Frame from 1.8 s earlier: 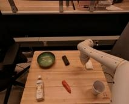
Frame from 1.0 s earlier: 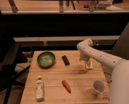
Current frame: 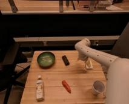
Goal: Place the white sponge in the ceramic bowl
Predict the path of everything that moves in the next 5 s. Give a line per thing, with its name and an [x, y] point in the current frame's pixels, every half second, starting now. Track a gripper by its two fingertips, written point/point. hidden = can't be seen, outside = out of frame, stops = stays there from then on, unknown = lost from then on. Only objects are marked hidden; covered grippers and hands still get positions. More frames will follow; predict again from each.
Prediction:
white sponge: [89, 64] [89, 64] [89, 64] [89, 64] [89, 64] [89, 64] [89, 64] [89, 64] [89, 64] [89, 64] [86, 63]
robot's right gripper: [88, 66]/[78, 60] [88, 66]/[78, 60] [88, 67]/[78, 61] [89, 67]/[78, 61] [89, 68]/[79, 61] [89, 68]/[79, 62] [90, 68]/[80, 62] [90, 69]/[80, 62] [90, 69]/[80, 63] [88, 68]/[83, 64] [84, 65]/[84, 65]

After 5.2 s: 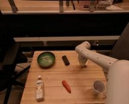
white sponge: [84, 62] [82, 59] [77, 55] [72, 53] [69, 53] [66, 53] [61, 52] hidden hidden hidden hidden
robot's right gripper: [82, 64]/[81, 64] [79, 62]/[79, 62] [75, 59]/[75, 59] [70, 58]/[69, 57] [67, 57]/[66, 57] [65, 57]/[64, 57] [61, 57]/[60, 57] [57, 57]/[57, 56] [57, 57]/[56, 57] [57, 57]/[55, 57] [58, 57]/[54, 56]

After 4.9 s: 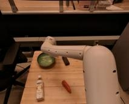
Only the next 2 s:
robot's right gripper: [58, 57]/[54, 56] [58, 57]/[54, 57] [59, 57]/[52, 56] [59, 57]/[52, 56] [60, 57]/[51, 56]

